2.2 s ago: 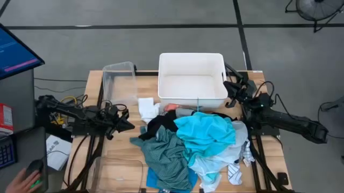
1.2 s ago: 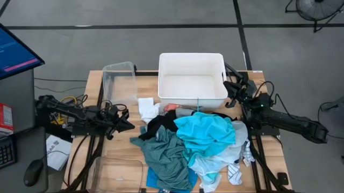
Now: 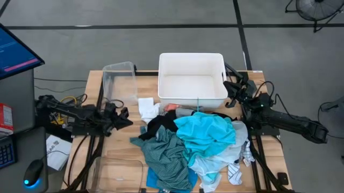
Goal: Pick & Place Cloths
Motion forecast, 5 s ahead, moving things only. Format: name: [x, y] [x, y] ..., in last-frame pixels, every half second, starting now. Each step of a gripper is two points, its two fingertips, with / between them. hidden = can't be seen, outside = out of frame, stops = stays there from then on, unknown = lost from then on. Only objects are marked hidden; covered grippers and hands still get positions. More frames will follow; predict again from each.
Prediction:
dark green patterned shirt: [166, 157] [166, 157] [166, 157] [166, 157] [166, 157] [169, 159] [170, 158] [159, 100] [141, 46] [184, 51] [191, 68]
robot's left gripper: [133, 123]/[133, 123] [117, 101]/[117, 101] [161, 109]/[161, 111] [180, 137]/[177, 148] [181, 152]/[176, 162] [171, 155]/[168, 164] [172, 152]/[172, 152] [136, 59]/[136, 59] outside outside [192, 47]/[192, 47]

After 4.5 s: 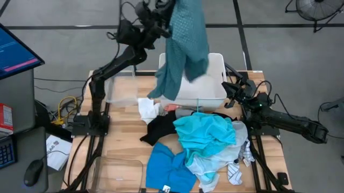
dark green patterned shirt: [184, 51] [191, 68] [178, 83] [178, 85] [178, 85] [178, 85] [181, 84] [183, 82] [184, 83] [184, 85] [185, 86]
robot's left gripper: outside [192, 47]/[192, 47] [187, 72]/[188, 75] [155, 66]/[162, 77] [150, 88]/[155, 98] [150, 84]/[156, 90] [151, 47]/[151, 47] [192, 54]/[192, 54] [197, 76]/[198, 78] [183, 73]/[188, 79] [168, 79]/[173, 86]

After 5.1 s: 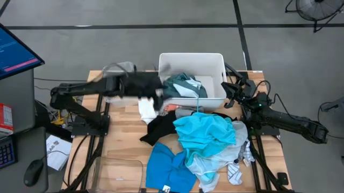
turquoise and white garment: [210, 145] [210, 145] [210, 145] [210, 145] [210, 145] [194, 117] [125, 79] [104, 65] [118, 60] [114, 52] [118, 60]
robot's left gripper: [169, 90]/[173, 98] [164, 114]/[169, 123] [187, 114]/[189, 125] [199, 118]/[198, 131] [191, 120]/[191, 122] [189, 88]/[189, 88] [93, 24]/[93, 24] [86, 15]/[86, 15] [101, 6]/[101, 6] [88, 2]/[88, 2] [101, 10]/[101, 10]

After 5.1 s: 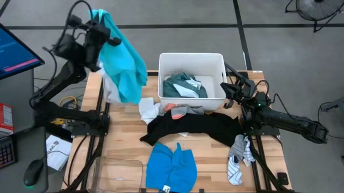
turquoise and white garment: [119, 62] [113, 61] [110, 61] [115, 69] [117, 72] [119, 75] [119, 79] [118, 82] [117, 84] stops
robot's left gripper: [101, 10]/[101, 10] [86, 6]/[86, 6] [85, 1]/[85, 1] [101, 26]/[101, 26] [124, 44]/[124, 44] [122, 36]/[122, 36] [122, 51]/[122, 51] [126, 69]/[126, 69] [124, 76]/[124, 76] [125, 81]/[125, 81] [125, 86]/[125, 86]

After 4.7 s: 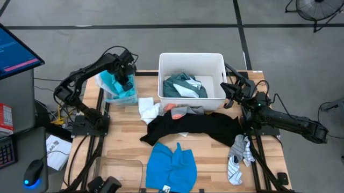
turquoise and white garment: [117, 85] [118, 86] [119, 87] [120, 87] [120, 87] [120, 86] [119, 85] [119, 85] [119, 85] [122, 87] [124, 87]
robot's left gripper: [124, 83]/[124, 83] [126, 87]/[126, 87] [128, 88]/[128, 88] [127, 90]/[127, 90] [127, 86]/[128, 86] [122, 76]/[127, 79] [118, 75]/[118, 75] [111, 74]/[111, 74] [111, 78]/[111, 78] [122, 86]/[122, 86] [128, 91]/[128, 91]

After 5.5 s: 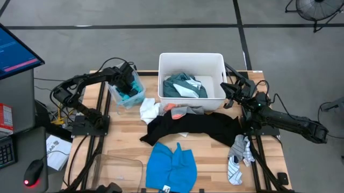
robot's left gripper: [130, 93]/[130, 93] [130, 88]/[131, 89] [128, 78]/[132, 81] [131, 104]/[133, 107] [150, 118]/[151, 122] [135, 120]/[137, 121] [125, 122]/[128, 124] [116, 114]/[126, 121] [116, 114]/[126, 118] [120, 111]/[122, 112] [126, 112]/[126, 112]

